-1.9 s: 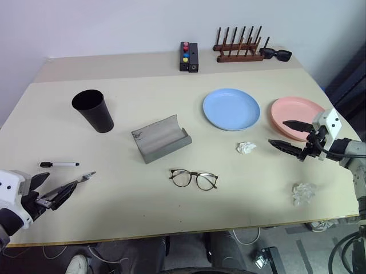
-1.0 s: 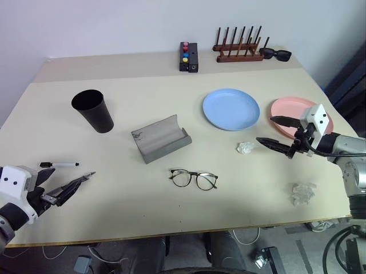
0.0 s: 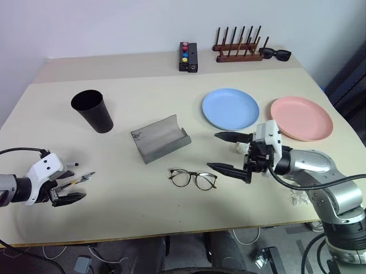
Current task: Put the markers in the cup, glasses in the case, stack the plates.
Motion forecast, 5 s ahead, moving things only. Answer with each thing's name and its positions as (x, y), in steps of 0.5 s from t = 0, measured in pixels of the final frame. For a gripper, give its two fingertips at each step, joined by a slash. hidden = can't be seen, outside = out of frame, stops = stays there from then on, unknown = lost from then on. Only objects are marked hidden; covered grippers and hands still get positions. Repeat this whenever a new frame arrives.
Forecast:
grey pen: (67, 186) (73, 184) (86, 143) (78, 104) (75, 72) (82, 86) (90, 105) stops
white marker with black cap: (59, 164) (59, 164) (59, 164) (59, 164) (59, 164) (59, 164) (59, 164) (54, 166) (51, 167) (52, 169) (53, 164)
large crumpled paper ball: (303, 193) (303, 193) hidden hidden (301, 192) (301, 192) (301, 192) (298, 191) stops
left gripper: (75, 174)/(87, 195) (82, 175)/(85, 178) (87, 135)/(90, 138) (76, 94)/(80, 96) (70, 63)/(76, 64) (76, 75)/(82, 76) (66, 79)/(95, 82) (64, 102)/(88, 117) (56, 137)/(72, 159) (51, 159)/(60, 178) (59, 157)/(61, 161)
right gripper: (214, 135)/(206, 164) (197, 141)/(191, 173) (191, 134)/(185, 166) (182, 127)/(174, 159) (173, 116)/(161, 147) (169, 115)/(157, 146) (168, 116)/(156, 146) (168, 116)/(156, 146) (169, 117)/(157, 147) stops

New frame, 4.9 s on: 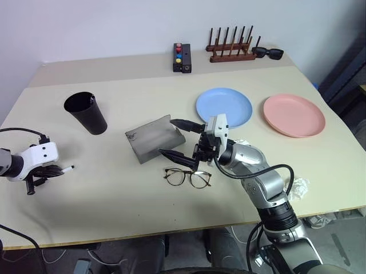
white marker with black cap: (54, 175) (46, 117) (38, 59) (59, 78) (72, 94) hidden hidden hidden hidden hidden hidden
left gripper: (62, 169)/(64, 173) (46, 110)/(51, 112) (31, 51)/(38, 51) (53, 71)/(59, 70) (62, 83)/(73, 83) (63, 79)/(82, 80) (90, 87)/(109, 98) (129, 124)/(144, 138) (155, 148)/(163, 161) (149, 154)/(156, 163) (152, 155)/(156, 164)
right gripper: (170, 121)/(158, 149) (164, 112)/(151, 142) (157, 103)/(145, 135) (157, 95)/(141, 123) (156, 95)/(139, 123) (162, 95)/(146, 123) (184, 95)/(169, 122) (197, 113)/(183, 138) (204, 122)/(190, 147) stops

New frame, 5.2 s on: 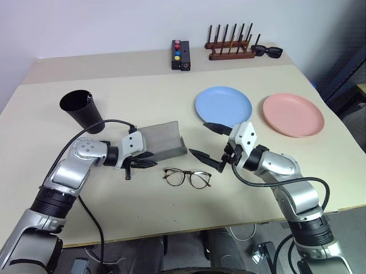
round-framed eyeglasses: (187, 178) (190, 178) (190, 178) (190, 178) (192, 178) (193, 178) (184, 146) (162, 137) (162, 147) (166, 150) (166, 150)
left gripper: (155, 154)/(158, 164) (156, 137)/(160, 154) (177, 154)/(177, 172) (195, 167)/(191, 186) (196, 171)/(194, 174) (197, 171)/(195, 174) (184, 138)/(183, 142) (162, 130)/(162, 133) (162, 138)/(162, 145) (166, 134)/(166, 149) (148, 108)/(148, 110)
right gripper: (203, 124)/(188, 149) (210, 136)/(198, 162) (218, 145)/(208, 172) (225, 153)/(216, 181) (226, 153)/(217, 182) (225, 148)/(216, 177) (227, 144)/(218, 172) (227, 146)/(218, 174) (225, 148)/(217, 176) (225, 148)/(217, 176) (220, 139)/(210, 167)

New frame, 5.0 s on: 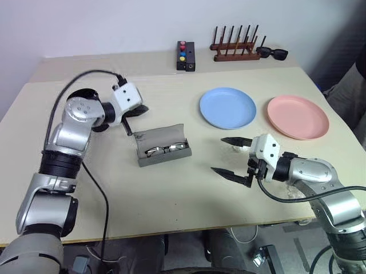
blue plate: (228, 108) (228, 108) (228, 108) (228, 108) (228, 108) (228, 108) (228, 108) (233, 108) (265, 106) (298, 104) (298, 110)
left gripper: (148, 108)/(148, 110) (165, 136)/(165, 139) (166, 149)/(166, 152) (165, 145)/(165, 148) (162, 132)/(162, 134) (162, 136)/(162, 139) (162, 140)/(162, 143) (163, 142)/(163, 145) (166, 142)/(166, 145) (170, 142)/(170, 144) (172, 143)/(172, 146)
right gripper: (220, 139)/(210, 167) (220, 132)/(208, 160) (219, 130)/(208, 159) (221, 134)/(210, 162) (224, 133)/(213, 159) (223, 126)/(213, 149) (221, 120)/(213, 138) (224, 121)/(222, 128) (251, 120)/(249, 126) (278, 119)/(277, 124) (265, 121)/(259, 133)

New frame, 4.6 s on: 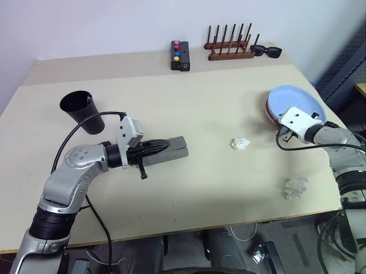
blue plate: (297, 108) (298, 110) (299, 112) (301, 112) (302, 113) (303, 114) (304, 114) (304, 114) (301, 113) (299, 112) (298, 111)
small crumpled paper ball: (241, 144) (241, 144) (241, 144) (256, 139) (276, 131) (297, 123) (299, 120) (300, 120) (297, 120) (295, 120) (293, 119)
large crumpled paper ball: (296, 188) (296, 188) (296, 188) (297, 189) (299, 190) (300, 191) (301, 192) (301, 195) (299, 167) (296, 138) (294, 120)
left gripper: (170, 142)/(170, 145) (172, 143)/(172, 146) (174, 144)/(174, 147) (176, 148)/(176, 150) (179, 147)/(179, 150) (182, 147)/(182, 150) (187, 150)/(187, 153) (190, 153)/(190, 156) (189, 151)/(189, 154) (188, 149)/(188, 152) (181, 142)/(181, 144)
right gripper: (280, 115)/(276, 124) (261, 123)/(255, 136) (243, 130)/(234, 147) (253, 137)/(246, 148) (275, 136)/(265, 148) (297, 134)/(284, 148) (304, 163)/(294, 172) (294, 187)/(291, 190) (300, 155)/(292, 158) (305, 124)/(292, 127) (312, 96)/(289, 106)

